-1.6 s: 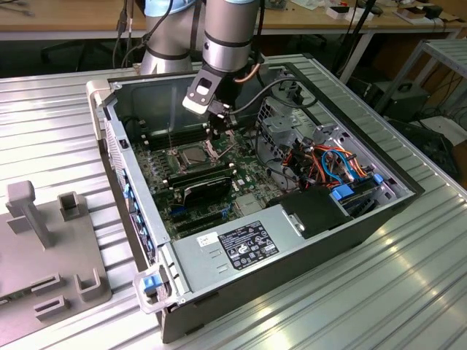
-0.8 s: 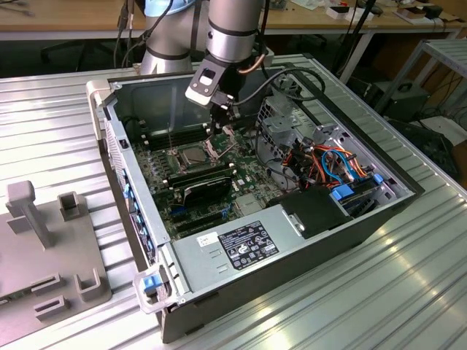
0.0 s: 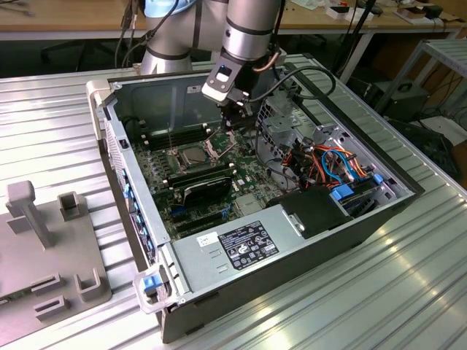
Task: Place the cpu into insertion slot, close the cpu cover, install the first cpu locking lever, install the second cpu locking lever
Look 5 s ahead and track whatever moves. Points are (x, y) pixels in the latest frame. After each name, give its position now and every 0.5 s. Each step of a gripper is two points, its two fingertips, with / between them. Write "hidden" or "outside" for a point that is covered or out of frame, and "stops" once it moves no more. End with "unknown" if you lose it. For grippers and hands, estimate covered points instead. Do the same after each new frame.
gripper: (226, 130)/(226, 129) (231, 128)/(231, 128) (239, 127)/(239, 127) (241, 127)/(241, 127) (240, 130)/(240, 130) (239, 132)/(239, 132) (235, 134)/(235, 134) (231, 135)/(231, 135) stops

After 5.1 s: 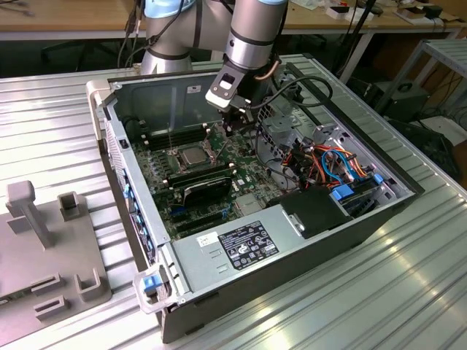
metal CPU socket cover: (216, 141) (214, 141) (212, 141) (207, 141) (196, 152) stops
gripper: (227, 134)/(227, 134) (224, 135)/(224, 134) (220, 135)/(220, 135) (216, 136)/(216, 136) (214, 136)/(214, 136) (214, 136)/(214, 136) (214, 137)/(213, 137) (212, 137)/(212, 137) (212, 138)/(212, 137) stops

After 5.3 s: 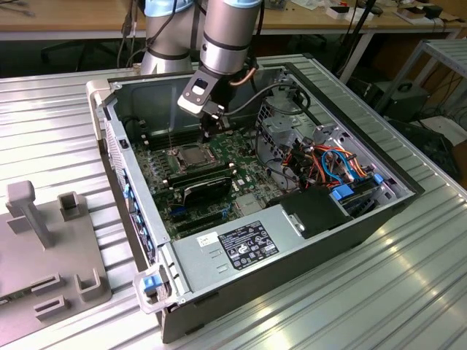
gripper: (206, 140)/(206, 139) (200, 142)/(200, 142) (197, 144)/(197, 144) (195, 146)/(195, 146) (187, 150)/(187, 149) (186, 154)/(186, 154) (185, 155)/(185, 155) (186, 154)/(186, 154) (194, 152)/(194, 152) stops

